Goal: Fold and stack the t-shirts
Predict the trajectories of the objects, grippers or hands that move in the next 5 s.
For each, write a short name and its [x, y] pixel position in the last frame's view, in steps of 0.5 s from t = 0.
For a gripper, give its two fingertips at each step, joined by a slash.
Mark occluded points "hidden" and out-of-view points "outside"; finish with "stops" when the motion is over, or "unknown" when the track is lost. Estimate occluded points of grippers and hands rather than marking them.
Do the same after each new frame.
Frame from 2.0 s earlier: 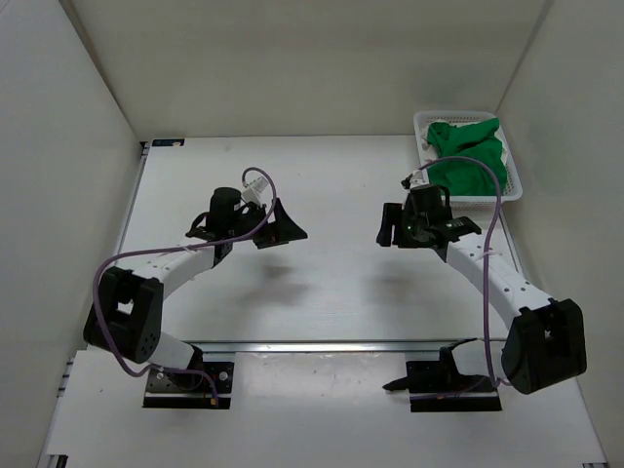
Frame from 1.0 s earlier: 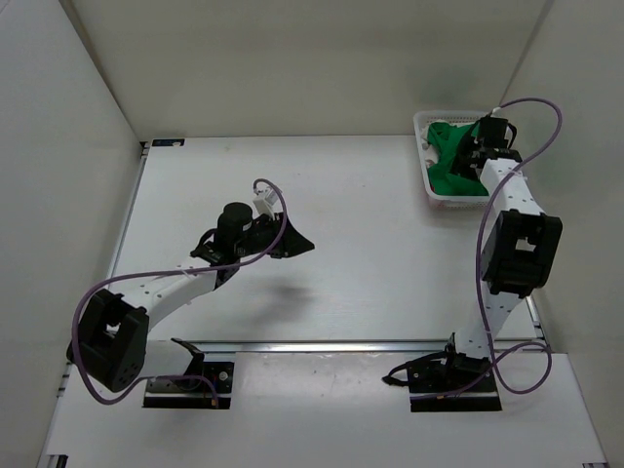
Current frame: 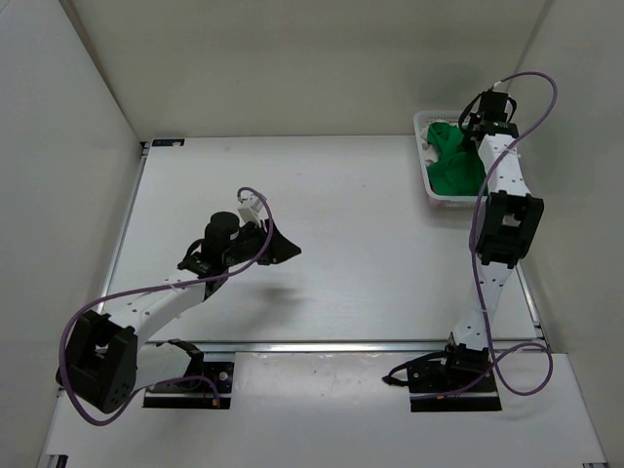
green t-shirt: [464, 159] [449, 123] [330, 197] [336, 254] [336, 257] [336, 257] [336, 256] [326, 239] [275, 181] [264, 201] [308, 218]
robot's left gripper: [293, 249]/[300, 249] [282, 222]/[291, 220] [238, 205]/[245, 198] [259, 225]/[272, 220] [318, 266]/[336, 273] [336, 271]/[353, 279] [343, 267]/[343, 267] [296, 186]/[296, 186] [210, 96]/[210, 96] [286, 97]/[286, 97] [293, 195]/[318, 195]
robot's right gripper: [470, 148]/[473, 148] [445, 64]/[448, 64] [397, 91]/[399, 91] [367, 172]/[376, 176] [388, 233]/[394, 236] [391, 217]/[400, 222] [395, 214]/[397, 215] [403, 158]/[406, 159] [341, 170]/[345, 168] [384, 204]/[388, 204] [386, 265]/[388, 266]

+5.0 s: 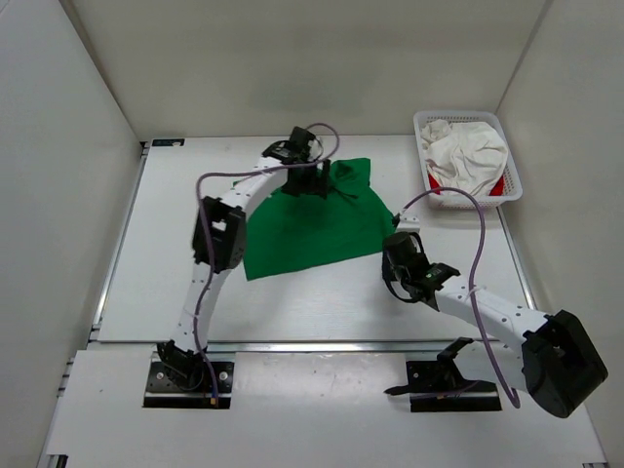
green t-shirt: [310, 219] [312, 221] [313, 221] [313, 221] [313, 221] [302, 224] [288, 229] stops
robot's left gripper: [299, 195]/[323, 197] [241, 247]/[253, 241] [233, 282]/[241, 273] [242, 278]/[245, 274] [241, 272]/[243, 269] [212, 233]/[212, 233] [204, 210]/[204, 210] [228, 231]/[228, 231] [233, 239]/[233, 239] [235, 240]/[235, 240] [238, 240]/[238, 240]
robot's right gripper: [387, 263]/[389, 263] [401, 273]/[404, 274] [396, 275]/[399, 276] [392, 274]/[395, 275] [390, 273]/[392, 274] [384, 282]/[386, 282] [389, 279]/[401, 282] [362, 307]/[373, 309] [354, 312]/[362, 313] [351, 311]/[359, 311] [357, 311]/[359, 311]

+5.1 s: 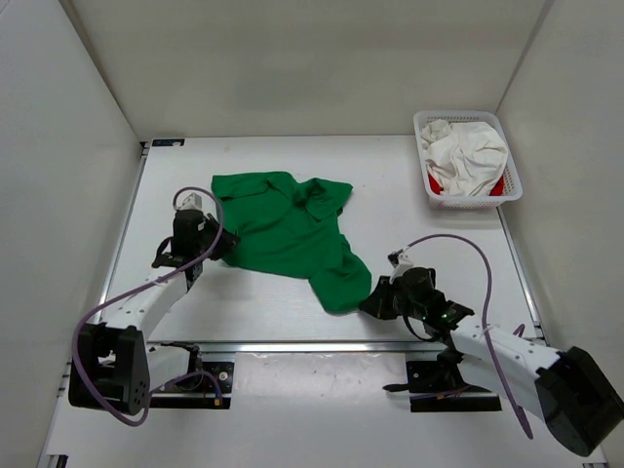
green t-shirt: [292, 232] [295, 183] [308, 186] [310, 177] [318, 113] [308, 224] [311, 231] [313, 223] stops
robot's left gripper: [238, 238]/[238, 238] [176, 86]/[176, 86] [184, 111]/[184, 111] [191, 88]/[191, 88] [171, 126]/[171, 126] [198, 265]/[198, 265] [199, 265]/[199, 265] [199, 248]/[199, 248] [200, 241]/[200, 241] [194, 237]/[200, 228] [203, 266]/[212, 256]
robot's right gripper: [359, 305]/[361, 305] [401, 144]/[404, 144] [423, 78]/[427, 78] [423, 65]/[426, 65] [441, 130]/[444, 130] [405, 275]/[407, 275] [404, 283]/[406, 283] [404, 232]/[406, 233] [399, 223]/[401, 224] [393, 209]/[399, 211] [404, 263]/[408, 265]

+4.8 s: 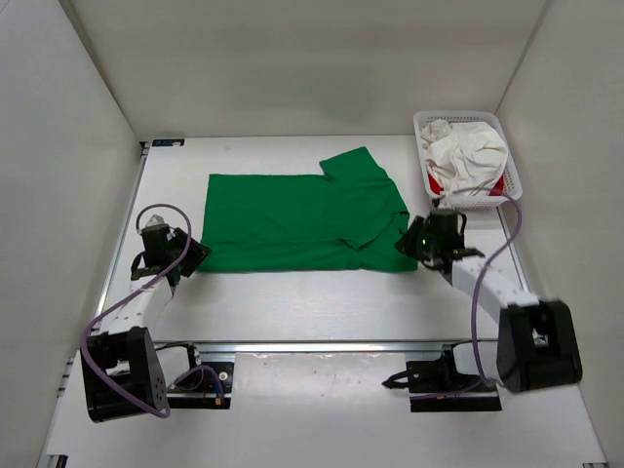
green t-shirt: [313, 218] [313, 218] [312, 220] [312, 225] [315, 232] stops
robot's left gripper: [201, 258]/[209, 250] [210, 273]/[214, 268] [209, 266]/[209, 266] [202, 283]/[206, 279] [216, 259]/[219, 256] [279, 267]/[282, 266] [270, 277]/[273, 276] [270, 278]/[273, 277] [283, 273]/[286, 272] stops
robot's right gripper: [397, 245]/[402, 247] [412, 268]/[419, 273] [414, 266]/[416, 267] [416, 284]/[419, 285] [408, 263]/[411, 264] [371, 264]/[373, 265] [368, 262]/[370, 262] [356, 222]/[357, 223] [360, 238]/[363, 239] [342, 232]/[352, 232] [349, 236]/[352, 236]

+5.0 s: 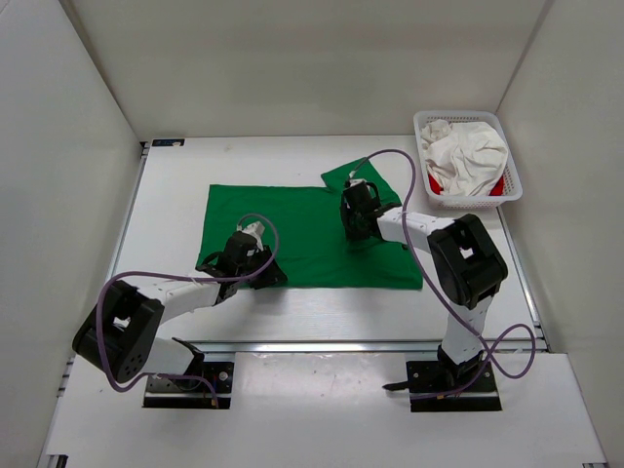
green t-shirt: [315, 232] [315, 232] [315, 232] [314, 236] [310, 249] stops
robot's left gripper: [283, 278]/[286, 277] [282, 277]/[286, 276] [277, 273]/[281, 272] [259, 273]/[263, 271] [253, 295]/[259, 291] [225, 205]/[233, 197] [194, 194]/[204, 187] [199, 207]/[209, 202] [204, 204]/[207, 202] [206, 205]/[206, 205] [209, 199]/[209, 199]
robot's right gripper: [349, 236]/[352, 236] [331, 232]/[338, 230] [345, 233]/[350, 232] [351, 272]/[353, 272] [354, 291]/[356, 291] [333, 249]/[337, 248] [344, 265]/[348, 265] [341, 261]/[345, 261] [343, 255]/[347, 254] [350, 215]/[355, 216] [363, 172]/[372, 173]

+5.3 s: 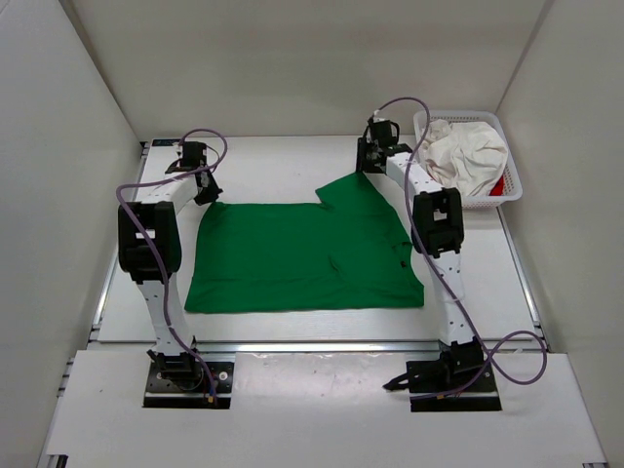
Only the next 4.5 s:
green t-shirt: [309, 253] [309, 253] [309, 253] [307, 257] [306, 261] [306, 267] [308, 275] stops
robot's left gripper: [213, 199]/[213, 199] [215, 199]/[215, 199] [215, 198]/[215, 198] [216, 194]/[216, 194] [215, 203]/[215, 203] [199, 203]/[199, 203] [197, 255]/[197, 255] [194, 230]/[203, 224] [260, 257]/[267, 255] [255, 262]/[261, 260]
robot's right gripper: [359, 169]/[370, 170] [358, 172]/[367, 173] [358, 173]/[360, 173] [348, 171]/[350, 171] [379, 215]/[382, 215] [383, 215]/[386, 215] [404, 289]/[406, 289] [395, 283]/[401, 282] [346, 288]/[354, 285] [330, 292]/[336, 289]

